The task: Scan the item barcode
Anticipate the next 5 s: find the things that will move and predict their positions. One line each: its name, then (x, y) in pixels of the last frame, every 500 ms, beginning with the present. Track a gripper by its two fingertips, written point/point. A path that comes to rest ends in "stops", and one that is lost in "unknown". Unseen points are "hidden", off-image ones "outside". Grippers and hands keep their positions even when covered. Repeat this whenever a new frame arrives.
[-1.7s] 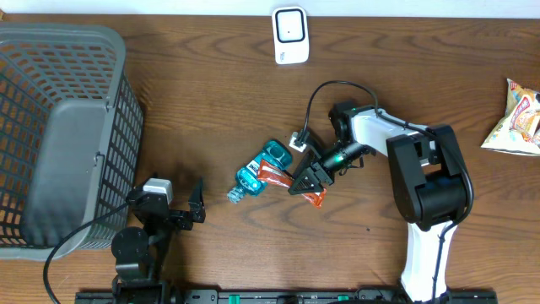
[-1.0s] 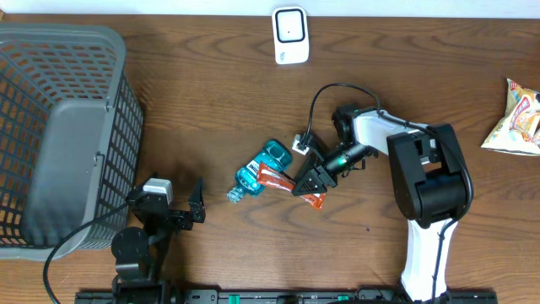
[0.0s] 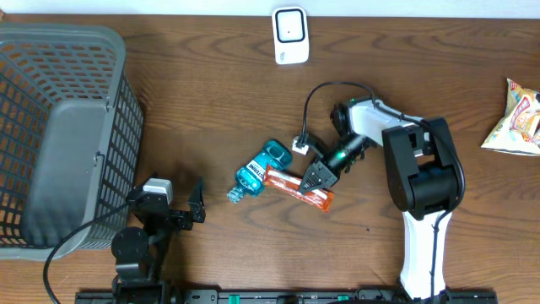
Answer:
orange snack bar: (298, 187) (294, 175) (300, 170) (297, 193) (290, 220) (294, 216) (292, 206) (300, 175) (315, 118) (329, 60) (328, 37)
robot's right gripper: (301, 191)/(301, 191) (297, 181)/(297, 181) (304, 174)/(304, 174) (296, 197)/(296, 197) (298, 225)/(298, 225) (295, 216)/(295, 216) (298, 221)/(298, 221) (314, 169)/(314, 169) (328, 110)/(328, 110) (337, 52)/(337, 52) (322, 31)/(322, 31)

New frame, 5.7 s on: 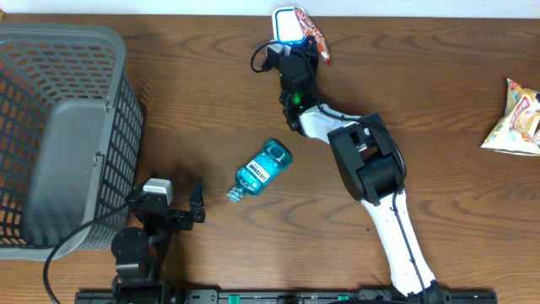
orange snack bar: (313, 35) (320, 45) (327, 51) (331, 51) (331, 51) (336, 53) (430, 35) hidden hidden (533, 190) (537, 215)
robot's right gripper: (313, 37)/(313, 37) (316, 50)/(316, 50) (352, 16)/(355, 11) (336, 63)/(371, 53) (313, 58)/(346, 51) (338, 57)/(338, 57) (414, 51)/(414, 51) outside outside (535, 165)/outside (534, 107)/outside

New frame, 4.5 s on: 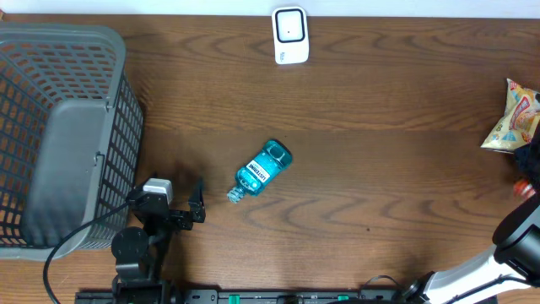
orange snack bar: (533, 190) (537, 215) hidden (537, 215) stops
teal mouthwash bottle: (261, 170) (261, 170) (261, 170) (261, 170) (261, 170) (261, 170) (269, 175) (288, 178) (298, 177) stops
robot's right gripper: (535, 165)/outside (534, 107)/outside (367, 85)/(395, 109) (273, 140)/(305, 164) (235, 154)/(265, 181) (233, 170)/(263, 195) (237, 176)/(262, 194) (281, 181)/(310, 192) (279, 181)/(314, 188) (281, 179)/(322, 186) (280, 204)/(319, 206)

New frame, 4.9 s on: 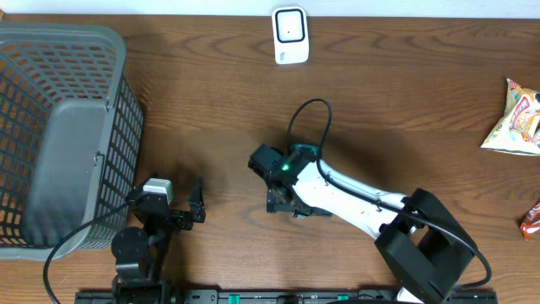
teal mouthwash bottle: (301, 179) (298, 177) (299, 178) (299, 177) (306, 181) (315, 188) (325, 199) (330, 199) (345, 187) (348, 171) (342, 163)
robot's right gripper: (282, 204)/(322, 207) (286, 207)/(306, 206) (297, 210)/(305, 210) (300, 205)/(308, 204) (309, 199)/(318, 199) (315, 199)/(324, 199) (329, 192)/(338, 194) (338, 189)/(347, 191) (350, 181)/(359, 183) (351, 153)/(361, 154) (338, 141)/(351, 142)

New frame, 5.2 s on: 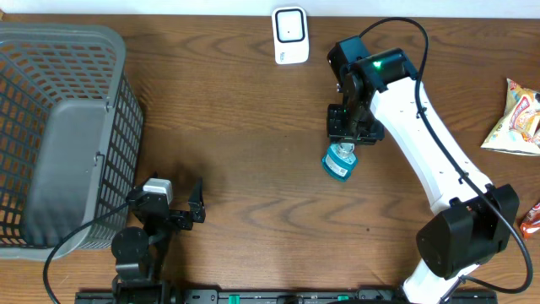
robot's right gripper: (336, 141)/(354, 142) (332, 124)/(370, 130) (342, 114)/(383, 141) (333, 139)/(366, 166) (323, 142)/(357, 167) (321, 146)/(356, 168) (318, 138)/(361, 146) (324, 158)/(355, 143) (316, 162)/(351, 143) (325, 163)/(345, 152) (331, 157)/(340, 151)

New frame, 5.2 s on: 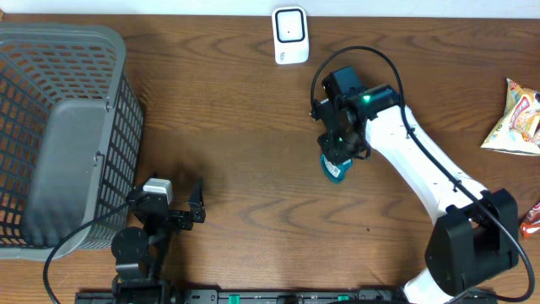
teal mouthwash bottle: (336, 162) (332, 121) (334, 98) hidden hidden hidden (306, 17) (300, 20) (294, 23) (333, 26) (409, 69)
robot's right gripper: (331, 156)/(340, 150) (322, 98)/(333, 92) (323, 88)/(334, 81) (325, 77)/(336, 69) (324, 38)/(335, 28) (319, 14)/(328, 6) (276, 21)/(281, 14) (276, 33)/(279, 26) (273, 30)/(276, 23) (310, 26)/(313, 19) (397, 66)/(403, 59)

